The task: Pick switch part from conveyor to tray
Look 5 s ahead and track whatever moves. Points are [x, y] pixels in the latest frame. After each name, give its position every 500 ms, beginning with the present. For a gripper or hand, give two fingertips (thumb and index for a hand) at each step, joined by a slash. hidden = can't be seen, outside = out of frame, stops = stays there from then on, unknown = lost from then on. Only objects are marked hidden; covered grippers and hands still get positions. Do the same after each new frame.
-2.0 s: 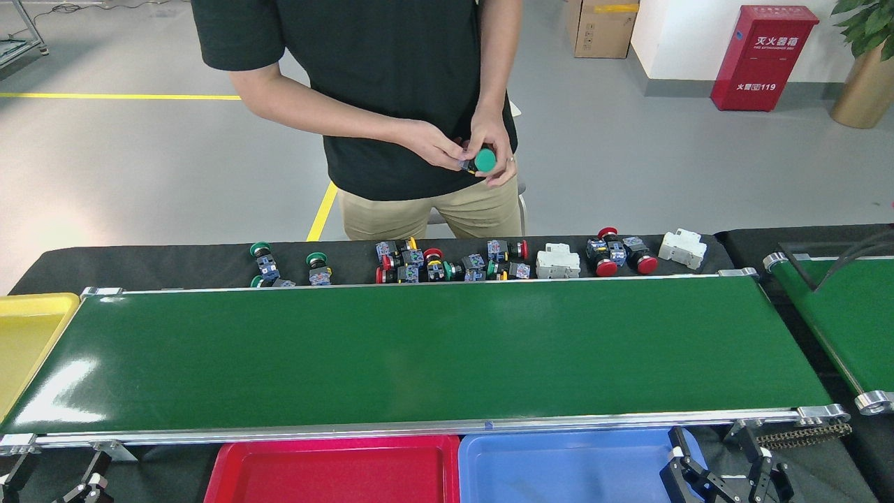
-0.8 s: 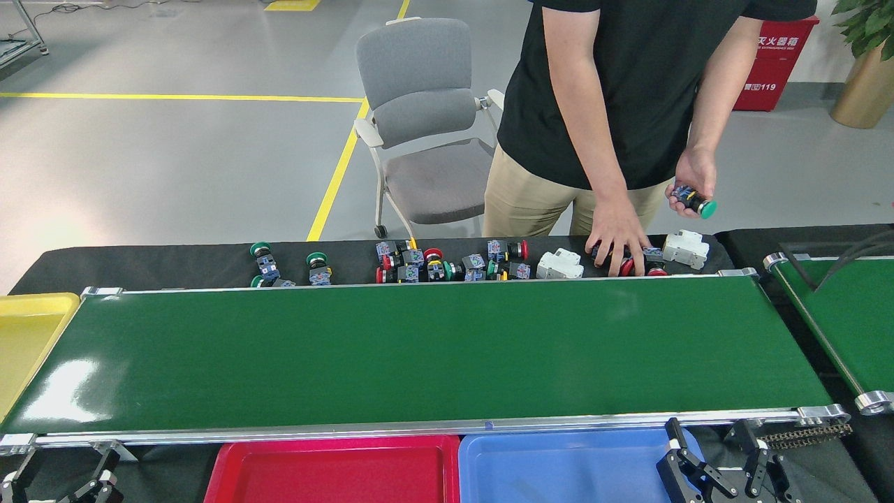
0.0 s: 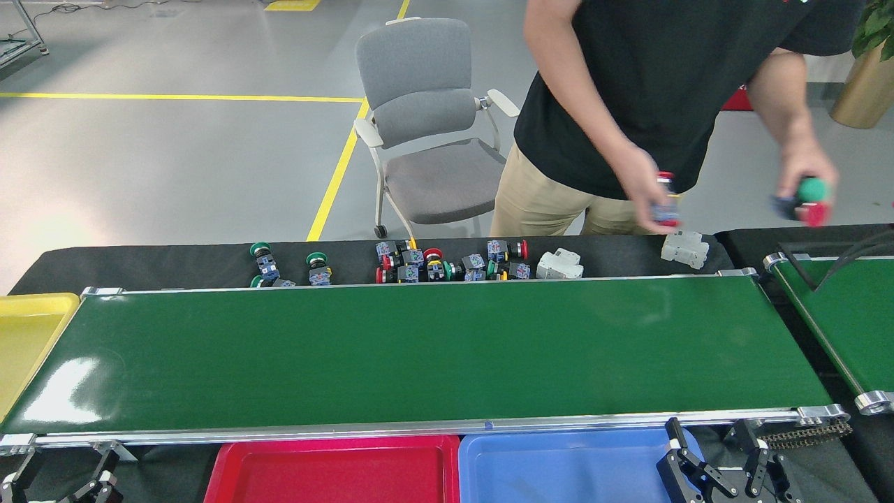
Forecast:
red push-button switch: [666, 214] [882, 308] [861, 325] [798, 342] [763, 348] [736, 350] [709, 348] [580, 354] [426, 453] [372, 498] [363, 499]
red push-button switch: [802, 211] hidden hidden [885, 306] [868, 318] [804, 342] [754, 347] [723, 349] [696, 352] [667, 352] [636, 352]
red push-button switch: [665, 189] hidden [882, 294] [855, 298] [835, 304] [805, 314] [776, 329] [751, 336] [726, 338] [698, 339] [667, 339]
green push-button switch: [810, 190] hidden hidden hidden hidden [891, 305] [877, 309] [854, 313] [795, 335] [750, 346] [718, 346]
green push-button switch: [319, 270] [319, 270] [319, 270] [319, 270] [320, 268] [322, 268] [337, 227] [608, 198] hidden [891, 303] [880, 310]
green push-button switch: [264, 260] [264, 260] [264, 260] [264, 260] [267, 260] [271, 261] [321, 200] [508, 167] [786, 262] [867, 302] [847, 299]
green push-button switch: [272, 282] [272, 282] [272, 282] [272, 282] [275, 282] [279, 281] [313, 227] [520, 201] hidden hidden hidden
hand on the left: [670, 196]/[672, 231] [878, 295]/[886, 315] [799, 253]/[802, 277] [502, 193]/[491, 204] [330, 228]/[286, 228] [304, 267]/[270, 270] [334, 209]/[309, 231] [531, 177]/[513, 203] [803, 242]/[788, 264] [794, 215]/[784, 235] [628, 221]/[615, 242]
hand on the right: [784, 197]/[819, 215] outside outside [661, 233]/[687, 253] [529, 213]/[539, 236] [403, 224]/[397, 259] [346, 210]/[349, 235] [599, 187]/[619, 207] outside outside [742, 203]/[750, 215]
robot's right gripper: [743, 422]/[678, 421] [743, 422]/[677, 421] [742, 422]/[677, 421] [741, 423]/[676, 421] [738, 409]/[674, 406] [766, 387]/[704, 372] [708, 346]/[706, 345] [619, 330]/[618, 330] [429, 446]/[388, 500] [512, 360]/[461, 389] [698, 411]/[631, 411]

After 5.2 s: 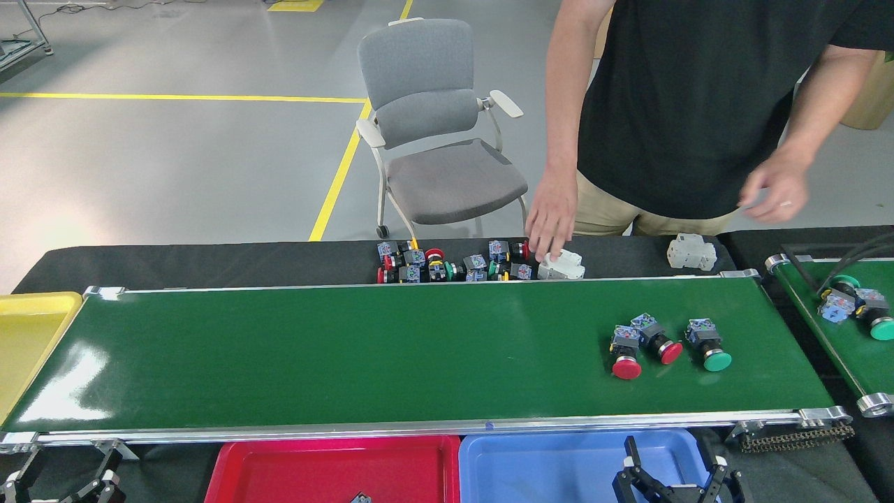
red push-button switch: [626, 352] [598, 354] [565, 349] [497, 346] [436, 417] [397, 485] stops
red push-button switch: [657, 338] [632, 340] [603, 340] [575, 341] [547, 342] [517, 343] [486, 344] [458, 344] [432, 344] [407, 344] [378, 344]
green push-button switch: [708, 345] [682, 347] [654, 347] [627, 348] [599, 349] [569, 349] [539, 349] [509, 350] [483, 351] [465, 350] [439, 375]
green push-button switch: [874, 313] [845, 338] [783, 350] [736, 350] [708, 351] [678, 351] [647, 351] [618, 351] [592, 352] [566, 353] [538, 354]
green push-button switch: [840, 299] [816, 310] [791, 322] [769, 329] [742, 330] [713, 330] [683, 331] [655, 331] [630, 332] [606, 334] [578, 335]
green push-button switch: hidden [891, 302] [882, 306] [860, 312] [810, 326] [759, 339] [730, 341] [701, 341] [676, 342] [651, 343] [623, 345]
white circuit breaker: [691, 251] hidden hidden [888, 298] [872, 302] [852, 308] [829, 316] [793, 326] [771, 333] [747, 337] [720, 338]
white circuit breaker: [562, 264] [580, 261] [623, 261] [647, 263] [647, 263] [647, 263] [646, 263] [646, 263] [649, 264] stops
green push-button switch: [483, 264] [487, 265] [488, 265] [487, 265] [582, 218] [724, 201] [885, 301] [869, 312] [829, 332] [796, 347] [768, 348]
yellow push-button switch: [517, 272] [520, 272] [521, 272] [520, 272] [591, 235] [661, 198] hidden hidden [888, 298] [879, 306] [863, 314]
red push-button switch: [508, 250] [513, 251] [513, 251] [501, 234] [587, 193] [676, 159] hidden hidden hidden hidden [891, 324]
green push-button switch: [467, 272] [470, 272] [471, 272] [471, 272] [476, 267] [488, 255] [549, 226] [710, 187] [725, 183] [799, 197] hidden
red push-button switch: hidden hidden hidden hidden hidden [503, 260] [564, 229] [780, 185] hidden hidden hidden
hand on the left: [570, 239]/[555, 258] [597, 254]/[568, 268] [556, 247]/[530, 249] [507, 226]/[489, 234] [510, 241]/[486, 248] [521, 258]/[492, 258] [580, 227]/[552, 228] [742, 160]/[723, 185] [743, 164]/[742, 183] [790, 173]/[765, 194] [657, 202]/[638, 220]
hand on the right: [742, 203]/[750, 215] outside [626, 194]/[627, 214] [530, 243]/[531, 259] [582, 212]/[584, 240] [669, 163]/[672, 204] outside [795, 164]/[788, 201] [823, 180]/[827, 204] [813, 182]/[827, 208] [871, 191]/[880, 201]
robot's left gripper: [50, 457]/[117, 457] [52, 457]/[119, 457] [53, 457]/[120, 457] [53, 457]/[120, 457] [53, 457]/[120, 457] [57, 450]/[124, 453] [59, 448]/[126, 454] [60, 449]/[127, 453] [60, 445]/[127, 449] stops
robot's right gripper: [703, 440]/[635, 441] [630, 369]/[571, 368] [561, 352]/[556, 352] [516, 338]/[508, 340] [442, 452]/[387, 495] [516, 357]/[454, 374] [639, 432]/[571, 429] [632, 400]/[566, 398] [511, 350]/[453, 361] [480, 341]/[465, 344] [448, 344]/[435, 347]

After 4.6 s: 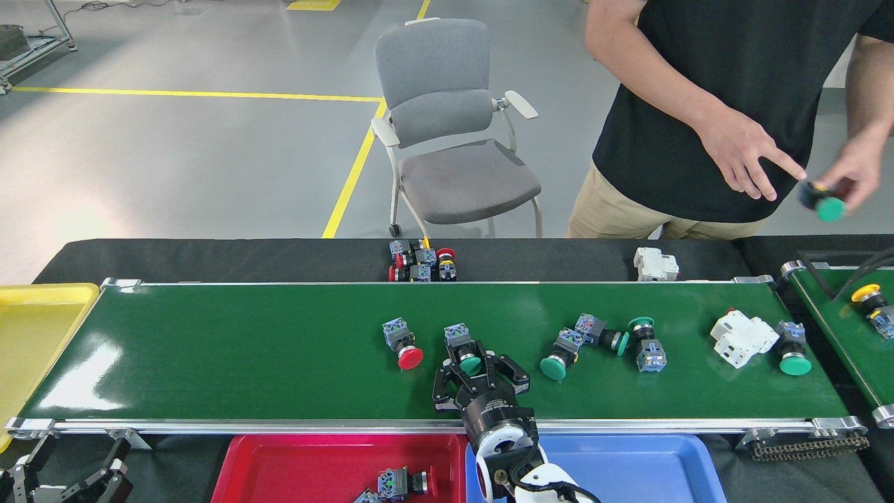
red push-button switch: [402, 344] [373, 344] [340, 345] [309, 347] [280, 347] [258, 343] [245, 345] [250, 359] hidden hidden hidden
green push-button switch: [462, 349] [433, 381] [426, 498] hidden hidden hidden hidden hidden hidden hidden hidden
green push-button switch: [562, 354] [532, 354] [498, 354] [467, 354] [437, 355] [412, 354] [389, 354] [369, 352] [340, 351] [305, 353] [275, 354]
green push-button switch: [602, 334] [573, 335] [538, 334] [508, 334] [479, 334] [454, 334] [432, 334] [412, 333] [384, 333] [351, 333] [322, 335]
green push-button switch: [647, 344] [617, 345] [583, 344] [552, 344] [523, 344] [497, 344] [474, 344] [453, 344] [424, 344] [390, 345] [360, 345]
white circuit breaker: [743, 338] [715, 338] [681, 337] [651, 336] [622, 336] [597, 337] [578, 335] [574, 325] [564, 329] [610, 421] [635, 478]
white circuit breaker: [655, 264] [655, 264] [651, 264] [648, 263] [646, 263] [650, 263] [653, 265] [662, 267] [666, 268] [686, 256] hidden
green push-button switch: [792, 348] [763, 348] [728, 347] [697, 345] [667, 344] [643, 344] [628, 338] [622, 331] [606, 326] [568, 328] [538, 328]
yellow push-button switch: [876, 309] [860, 315] [807, 319] [780, 322] [753, 326] [730, 327] [708, 329] [689, 332] [662, 333] [628, 332] [598, 331]
red push-button switch: hidden [891, 324] [869, 337] [820, 350] [775, 361] [750, 364] [727, 366] [708, 371] [679, 372] [643, 370] [612, 369]
green push-button switch: [821, 201] hidden hidden hidden [876, 305] [851, 314] [825, 317] [783, 310] [756, 310] [723, 307] [695, 305]
red push-button switch: hidden hidden hidden hidden hidden hidden [886, 320] [868, 334] [811, 373] [756, 379] [725, 378]
red push-button switch: [409, 274] [409, 274] [405, 272] [556, 230] [676, 196] hidden [792, 184] hidden hidden [873, 341] [834, 360]
red push-button switch: [400, 254] [400, 254] [397, 260] [545, 216] [679, 177] [744, 164] [754, 173] hidden hidden hidden hidden
yellow push-button switch: [425, 253] [425, 253] [421, 254] [547, 220] [665, 186] [731, 161] [739, 172] [735, 177] hidden hidden hidden
small red-and-yellow switch: [446, 264] [446, 264] [443, 264] [440, 264] [438, 264] [442, 264] [444, 264] [452, 264] [455, 264] [500, 255] [727, 236]
hand on the left: [805, 176]/[773, 197] [623, 208]/[607, 225] [417, 278]/[375, 263] [559, 217]/[531, 227] [695, 164]/[677, 194] [770, 151]/[752, 183] [771, 166]/[756, 192] [735, 178]/[724, 212] [641, 220]/[624, 234] [533, 247]/[506, 255] [735, 234]/[733, 249]
hand on the right: [817, 186]/[838, 210] [884, 192]/[890, 199] [648, 201]/[655, 225] [660, 184]/[670, 213] [673, 170]/[684, 204] outside [798, 173]/[805, 195] [792, 173]/[771, 200] outside [714, 217]/[718, 244] outside
robot's left gripper: [60, 441]/[126, 445] [58, 432]/[125, 436] [183, 389]/[244, 399] [257, 363]/[315, 372] [260, 356]/[315, 361] [242, 329]/[283, 330] [239, 336]/[254, 337] [263, 397]/[278, 408] [216, 449]/[266, 483] [125, 426]/[187, 439] [188, 375]/[237, 398]
robot's right gripper: [474, 346]/[461, 349] [444, 368]/[429, 374] [411, 493]/outside [553, 385]/[504, 415] [657, 418]/[596, 420] [617, 363]/[559, 361] [611, 339]/[555, 336] [596, 325]/[559, 323] [573, 313]/[554, 314] [612, 416]/[592, 430] [679, 444]/[636, 484]

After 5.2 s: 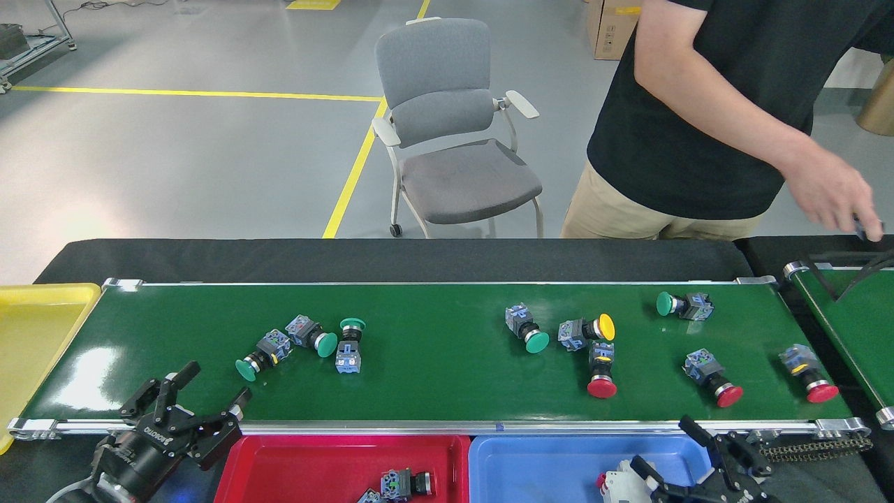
green push-button switch: [264, 355] [238, 354] [220, 356] [226, 405] hidden hidden hidden hidden hidden hidden hidden
green push-button switch: [311, 335] [284, 334] [256, 333] [241, 328] [218, 328] [188, 330] [158, 330] [121, 334] [98, 333] [80, 330] [38, 347]
green push-button switch: [349, 345] [322, 345] [292, 344] [289, 339] [268, 337] [237, 340] [209, 340] [179, 342] [197, 364] [237, 460] [274, 481]
white circuit breaker: hidden hidden hidden hidden hidden [875, 333] [835, 336] [761, 344] [720, 350] [699, 353] [669, 352]
green push-button switch: [527, 328] [499, 327] [470, 327] [448, 327] [424, 327] [393, 327] [363, 327] [328, 329] [301, 328] [281, 326] [251, 328]
yellow push-button switch: [587, 331] [558, 331] [527, 330] [516, 337] [492, 337] [462, 337] [430, 337] [395, 337] [368, 336] [348, 336] [318, 337]
red push-button switch: [601, 369] [572, 369] [540, 368] [526, 370] [494, 389] [412, 486] [425, 496] stops
green push-button switch: [684, 305] [658, 306] [629, 305] [610, 307] [586, 307] [557, 307] [527, 306] [492, 305] [467, 305] [446, 305] [420, 306]
red push-button switch: [712, 377] [683, 379] [650, 377] [627, 380] [599, 380] [567, 380] [534, 378] [496, 377] [467, 377] [444, 377] [413, 379]
red push-button switch: [807, 373] [770, 374] [738, 376] [716, 379] [689, 380] [657, 378] [624, 377] [586, 374] [556, 375] [532, 379] [480, 412]
red push-button switch: hidden hidden hidden [890, 334] [856, 335] [766, 361] [732, 359] [692, 356] [662, 357] [640, 360] [610, 359]
yellow push-button switch: hidden hidden hidden [889, 369] [861, 409] [847, 497] hidden [847, 497] [843, 499] hidden [840, 500]
hand on the left: [866, 224]/[877, 239] [882, 243]/[880, 259] [586, 192]/[573, 201] [575, 176]/[569, 186] [545, 174]/[540, 185] [540, 178]/[535, 189] [527, 181]/[523, 192] [524, 183]/[519, 195] [528, 184]/[524, 196] stops
hand on the right: outside outside outside [827, 193]/[838, 207] [716, 188]/[715, 200] [702, 177]/[700, 198] [690, 184]/[692, 196] [675, 180]/[678, 192] stops
robot's left gripper: [203, 369]/[250, 393] [215, 351]/[261, 367] [233, 355]/[238, 356] [222, 397]/[256, 420] [198, 449]/[251, 480] [171, 431]/[230, 448] [177, 357]/[233, 365] [152, 349]/[202, 346] [188, 339]/[194, 339] [211, 453]/[261, 485] [153, 420]/[212, 435]
robot's right gripper: [683, 419]/[638, 454] [689, 389]/[627, 392] [568, 366]/[510, 374] [540, 360]/[528, 361] [507, 377]/[499, 380] [448, 446]/[396, 497] [574, 355]/[511, 366] [644, 431]/[576, 433] [603, 381]/[542, 382] [546, 371]/[534, 372] [494, 404]/[476, 412]

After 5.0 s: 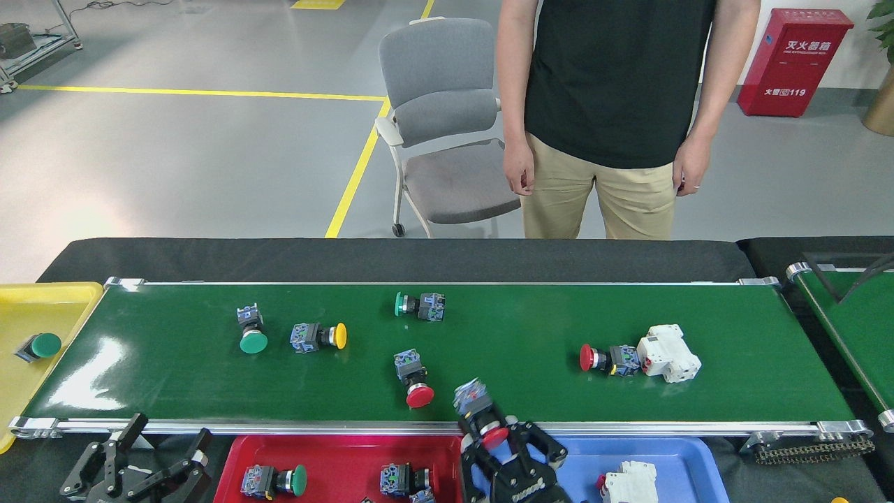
green push-button switch: [38, 347] [39, 345] [35, 349] [25, 355] [30, 352] [48, 340] [57, 335] [49, 340] [38, 346] stops
white circuit breaker: [669, 352] [638, 352] [605, 351] [570, 349] [546, 350] [530, 350] [517, 343] [522, 375] [554, 479] [560, 490] [563, 490]
green push-button switch: [251, 328] [225, 327] [195, 330] [167, 329] [180, 327] [233, 373] [284, 490] hidden hidden hidden hidden
yellow push-button switch: [319, 337] [290, 337] [260, 337] [228, 331] [228, 324] [258, 313] [237, 308] [204, 310] [169, 313] [141, 314] [118, 312]
green push-button switch: [420, 306] [392, 305] [364, 306] [330, 308] [308, 307] [295, 303] [276, 300] [243, 301] [210, 305] [181, 305] [159, 304]
red push-button switch: [413, 379] [383, 377] [351, 379] [314, 380] [290, 378] [273, 373] [248, 371] [212, 373] [176, 376] [155, 380] [195, 401]
red push-button switch: [481, 412] [379, 494] [374, 499] [370, 499] [372, 498] [382, 497] stops
red push-button switch: [610, 359] [580, 359] [549, 358] [512, 357] [487, 357] [469, 357] [444, 356] [409, 357] [374, 358] [344, 358] [316, 358]
robot's left gripper: [153, 420]/[213, 435] [155, 375]/[212, 384] [167, 351]/[223, 351] [162, 337]/[201, 332] [171, 325]/[181, 323] [251, 384]/[262, 389] [273, 472]/outside [139, 437]/[203, 449] [136, 393]/[196, 399] [154, 371]/[172, 370] [200, 410]/[211, 413]
robot's right gripper: [495, 404]/[476, 411] [447, 452]/outside [623, 358]/[560, 361] [660, 425]/[594, 426] [613, 379]/[553, 383] [559, 361]/[504, 369] [517, 334]/[498, 339] [524, 367]/[502, 378] [566, 466]/outside [614, 414]/[571, 453] [733, 406]/[670, 400]

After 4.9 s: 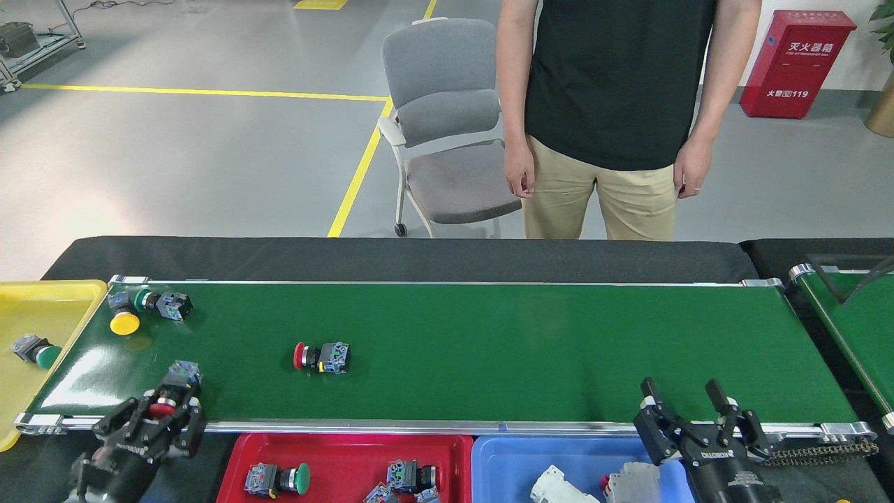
green push-button switch: [36, 351] [32, 354] [29, 356] [27, 357] [27, 358] [24, 359] [23, 360] [26, 358] [27, 358] [25, 359] [20, 362]
yellow push-button switch: [123, 312] [91, 314] [61, 324] [46, 331] [44, 333] [41, 334] [39, 335] [43, 333] [43, 333] [42, 334] [37, 336]
green push-button switch: [163, 303] [134, 305] [105, 305] [79, 310] [69, 314] stops
red push-button switch: [175, 388] [299, 462] [345, 488] stops
red push-button switch: [321, 358] [290, 359] [259, 359] [229, 360] [200, 360] [185, 356] [185, 352] [241, 438] [332, 473] [352, 478] [350, 479]
hand on the left: [531, 186]/[527, 197] [530, 186]/[526, 197] [529, 186]/[524, 197] [527, 186]/[523, 197] [527, 186]/[522, 197] [525, 186]/[520, 197] [523, 186]/[519, 197] [526, 186]/[522, 197] [528, 188]/[524, 199] [525, 192]/[519, 203] [516, 196]/[510, 207]
robot's left gripper: [188, 391]/[196, 392] [269, 467]/[318, 502] [134, 425]/[195, 437] [114, 400]/[176, 409] [158, 380]/[213, 386] [160, 363]/[214, 365] [181, 348]/[196, 348] [217, 413]/[254, 429] [229, 448]/[280, 476] [45, 455]/[112, 453] [53, 454]/[118, 455]
robot's right gripper: [715, 387]/[654, 385] [770, 452]/[701, 444] [771, 453]/[702, 445] [771, 452]/[701, 445] [769, 452]/[699, 446] [767, 451]/[697, 446] [758, 451]/[689, 446] [756, 448]/[687, 444] [756, 448]/[687, 444] [755, 448]/[686, 444] [743, 436]/[676, 429]

